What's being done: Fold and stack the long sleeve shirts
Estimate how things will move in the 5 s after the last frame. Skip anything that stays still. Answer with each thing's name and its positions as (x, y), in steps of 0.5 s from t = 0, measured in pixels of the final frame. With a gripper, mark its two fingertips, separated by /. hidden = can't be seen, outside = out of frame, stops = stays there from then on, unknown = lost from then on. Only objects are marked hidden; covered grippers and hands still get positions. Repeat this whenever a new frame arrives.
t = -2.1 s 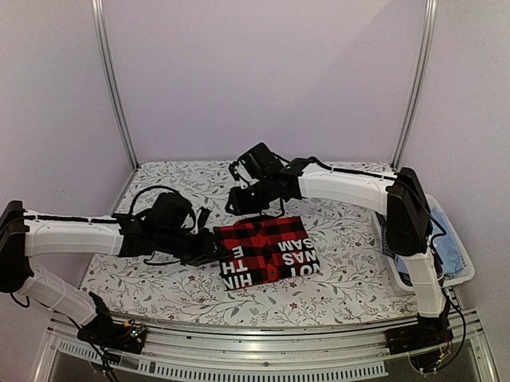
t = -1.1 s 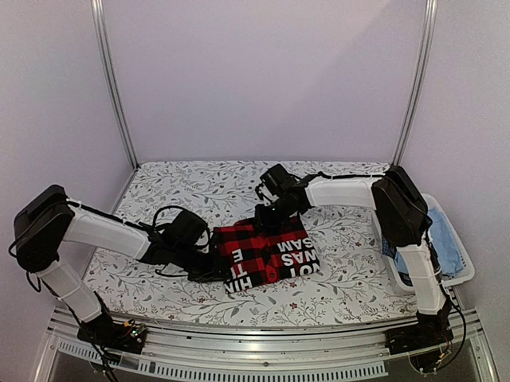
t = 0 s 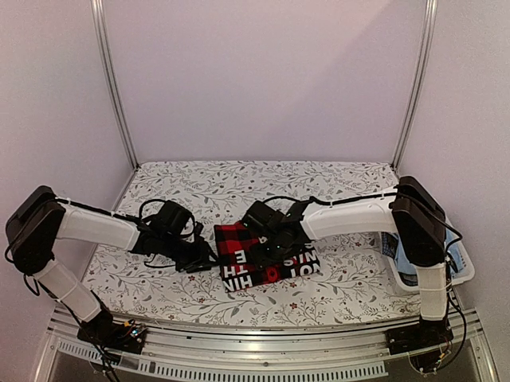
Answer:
red and black plaid shirt: (266, 251) (266, 251) (266, 251) (265, 251) (263, 251) (261, 251) (261, 251) (260, 251) (256, 251) (241, 249) (225, 234)
robot's left gripper: (211, 267)/(220, 262) (209, 266)/(218, 262) (208, 263)/(216, 258) (210, 260)/(219, 255) (207, 261)/(217, 256) (215, 249)/(224, 246) (217, 248)/(226, 245) (225, 248)/(225, 247) (218, 247)/(218, 247) (203, 236)/(203, 236) (200, 217)/(201, 217)
robot's right gripper: (257, 262)/(276, 255) (268, 251)/(292, 245) (306, 255)/(319, 254) (308, 269)/(316, 268) (300, 276)/(310, 276) (306, 246)/(318, 247) (303, 253)/(312, 254) (302, 252)/(310, 253) (299, 252)/(307, 253) (286, 245)/(291, 246) (266, 250)/(267, 250)

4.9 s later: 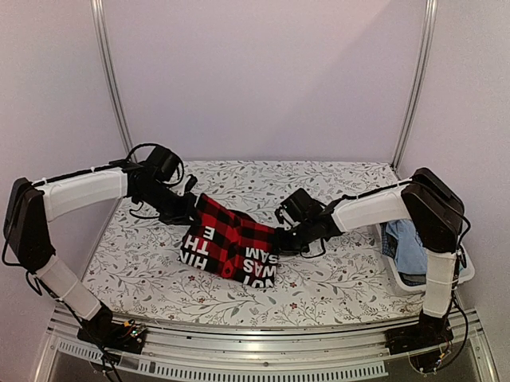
red and black plaid shirt: (231, 243) (210, 210) (207, 209) (212, 213) (246, 238) (247, 239) (248, 239) (250, 241) (260, 246) (266, 248) (266, 248)
robot's left gripper: (199, 223)/(200, 223) (210, 177)/(211, 177) (215, 179)/(215, 179) (225, 187)/(226, 187) (289, 217)/(308, 213) (204, 214)/(220, 207) (205, 231)/(221, 226) (222, 238)/(223, 238) (211, 231)/(225, 227) (215, 229)/(224, 226) (235, 263)/(240, 261)
robot's right gripper: (272, 252)/(274, 252) (229, 242)/(230, 243) (215, 234)/(219, 236) (249, 208)/(258, 212) (306, 199)/(319, 205) (287, 236)/(304, 239) (277, 237)/(292, 238) (278, 237)/(279, 237) (278, 227)/(278, 227) (301, 243)/(311, 244) (286, 246)/(296, 245)

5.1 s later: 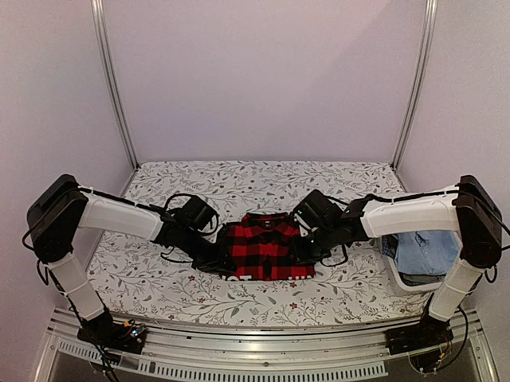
red and black plaid shirt: (266, 248) (266, 248) (266, 248) (266, 248) (262, 243) (228, 216) (194, 195) (181, 188) (175, 186) (168, 183) hidden
robot's left gripper: (231, 271)/(236, 270) (223, 264)/(232, 261) (210, 244)/(226, 240) (226, 249)/(236, 246) (231, 241)/(232, 241) (198, 207)/(199, 206) (165, 189)/(165, 189) (145, 178)/(145, 178) (131, 174)/(149, 172) (147, 160)/(171, 155) (197, 188)/(223, 186)
robot's right gripper: (287, 259)/(296, 258) (293, 275)/(304, 275) (291, 244)/(316, 244) (296, 234)/(321, 234) (297, 234)/(322, 233) (296, 226)/(322, 225) (297, 220)/(323, 219) (290, 220)/(317, 219) (286, 221)/(313, 219) (285, 220)/(316, 217) (299, 201)/(330, 201)

